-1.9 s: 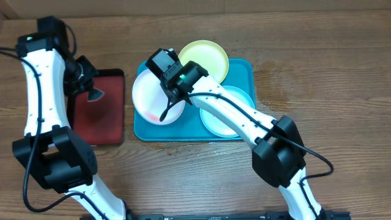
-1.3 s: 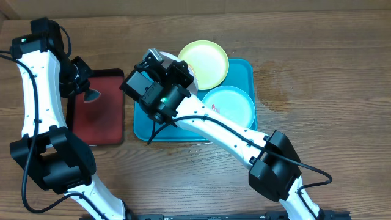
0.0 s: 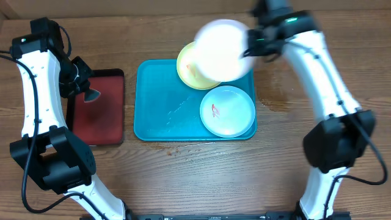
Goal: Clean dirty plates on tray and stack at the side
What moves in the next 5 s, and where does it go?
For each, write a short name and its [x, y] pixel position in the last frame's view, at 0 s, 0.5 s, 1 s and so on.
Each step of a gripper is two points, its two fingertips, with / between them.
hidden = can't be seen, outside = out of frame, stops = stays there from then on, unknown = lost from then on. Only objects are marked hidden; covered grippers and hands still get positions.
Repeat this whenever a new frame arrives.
pale pink plate: [223, 50] [246, 59] [269, 68] [288, 75] stops
yellow plate: [202, 65] [202, 65] [202, 65] [202, 65] [202, 65] [202, 65] [202, 65] [201, 66] [199, 67] [193, 72] [183, 83]
orange sponge with dark scouring side: [92, 95] [92, 95] [92, 95] [93, 96] [97, 100] [101, 104] [104, 109] [105, 112] stops
robot's left gripper: [87, 89]/[87, 89] [87, 89]/[87, 89] [87, 89]/[87, 89] [86, 88]/[87, 87] [86, 84]/[87, 83] [98, 99]/[98, 99] [100, 107]/[101, 106] stops
robot's right gripper: [257, 51]/[257, 51] [309, 70]/[309, 70] [313, 85]/[313, 85] [305, 75]/[323, 83] [238, 38]/[266, 38] [217, 54]/[242, 51] [209, 61]/[230, 54] [215, 60]/[227, 54] [215, 63]/[226, 57] [219, 62]/[220, 62] [207, 73]/[207, 73]

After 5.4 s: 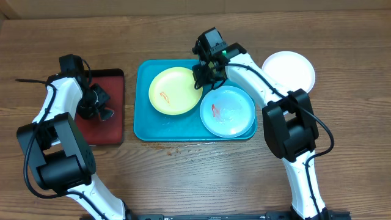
orange sponge with dark scouring side: [106, 114] [106, 114] [106, 114] [106, 114] [106, 114] [107, 113] [107, 113] [107, 111] [106, 109] [105, 107] [104, 106]
robot's left gripper: [101, 108]/[101, 108] [100, 108]/[101, 108] [100, 109]/[102, 108] [95, 113]/[107, 102] [99, 108]/[101, 106] [98, 103]/[99, 103] [102, 107]/[103, 107] [98, 103]/[99, 103] [103, 110]/[103, 109] [98, 100]/[99, 99] [99, 99]/[99, 99]
robot's right gripper: [201, 81]/[201, 81] [193, 80]/[201, 77] [197, 83]/[198, 82] [196, 84]/[196, 84] [196, 84]/[196, 84] [196, 84]/[196, 84] [196, 84]/[196, 84] [196, 85]/[196, 85] [196, 85]/[196, 85] [197, 86]/[197, 86] [197, 89]/[201, 89]

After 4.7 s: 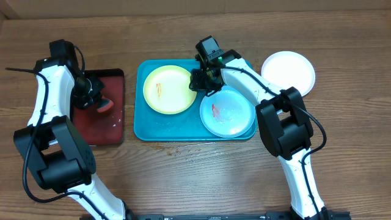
yellow plate: [170, 89] [173, 90] [172, 90] [168, 92] [163, 94] stops
orange sponge with dark scouring side: [104, 106] [104, 106] [112, 103] [132, 97] [152, 92] [163, 94] [160, 99] [153, 98] [168, 93] [158, 102] [156, 89]
robot's left gripper: [99, 99]/[99, 99] [99, 99]/[99, 99] [102, 98]/[102, 98] [120, 91]/[120, 91] [149, 89]/[149, 89] [162, 88]/[162, 88] [160, 94]/[161, 94] [147, 91]/[147, 91] [171, 84]/[171, 84] [152, 96]/[152, 96] [160, 82]/[160, 82]
robot's right gripper: [198, 90]/[198, 90] [196, 83]/[202, 83] [199, 83]/[199, 83] [189, 88]/[189, 88] stops

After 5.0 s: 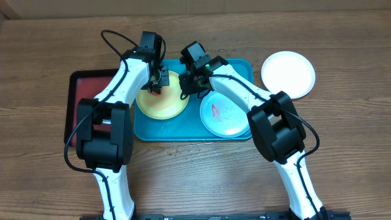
yellow plate: [162, 95] [162, 95] [162, 95] [162, 96] [162, 96] [162, 96] [162, 96] [170, 89] [178, 81] [185, 71] [186, 62]
orange sponge with dark scouring side: [156, 89] [164, 101] [147, 92] [164, 102] [151, 94] [136, 89] [110, 97] [107, 102] [110, 106] stops
robot's left gripper: [160, 82]/[160, 82] [162, 99]/[162, 99] [148, 85]/[148, 85] [166, 100]/[166, 100] [143, 100]/[143, 100] [136, 81]/[136, 81] [101, 90]/[101, 89] [107, 101]/[107, 101] [103, 103]/[109, 100] stops
robot's right gripper: [189, 89]/[189, 89] [189, 89]/[189, 89] [189, 89]/[189, 89] [189, 89]/[189, 89] [189, 89]/[189, 89] [189, 89]/[189, 89] [189, 89]/[189, 89] [189, 89]/[189, 89] [199, 74]/[199, 74] [205, 56]/[205, 56] [193, 47]/[193, 47]

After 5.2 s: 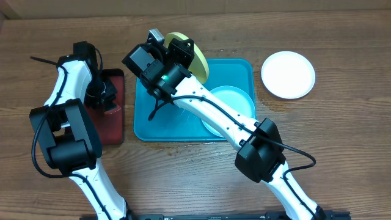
yellow plate: [185, 59] [195, 57] [230, 56] [284, 64] [294, 76] [288, 74] stops
light blue plate: [227, 111] [227, 111] [227, 111] [227, 111] [227, 111] [227, 111] [227, 111] [226, 112] [224, 112] [211, 104] [193, 95]
robot's right gripper: [194, 46]/[194, 46] [203, 49]/[203, 49] [257, 49]/[257, 49] [324, 73]/[324, 73] [311, 75]/[327, 82] [255, 81]/[271, 81] [238, 101]/[253, 95] [241, 106]/[251, 103] [243, 116]/[252, 116] [235, 102]/[236, 102] [215, 92]/[220, 91]

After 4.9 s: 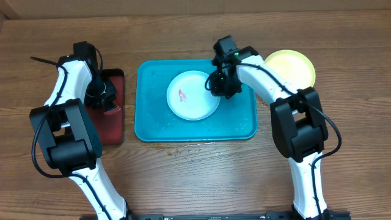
orange sponge with dark scouring side: [111, 108] [111, 108] [111, 108] [111, 109] [110, 112] [107, 102] [109, 105] [102, 98] [97, 102] [78, 89] [70, 87]
robot's left gripper: [102, 105]/[110, 101] [102, 105]/[110, 101] [103, 104]/[109, 101] [102, 103]/[110, 98] [107, 104]/[107, 104] [103, 93]/[103, 93] [107, 103]/[107, 103] [97, 86]/[97, 86] [88, 96]/[88, 96] [78, 86]/[78, 86] [71, 91]/[72, 91]
robot's right gripper: [215, 94]/[220, 94] [216, 84]/[221, 83] [217, 90]/[217, 90] [215, 94]/[215, 94] [215, 94]/[215, 94] [214, 93]/[214, 93] stops

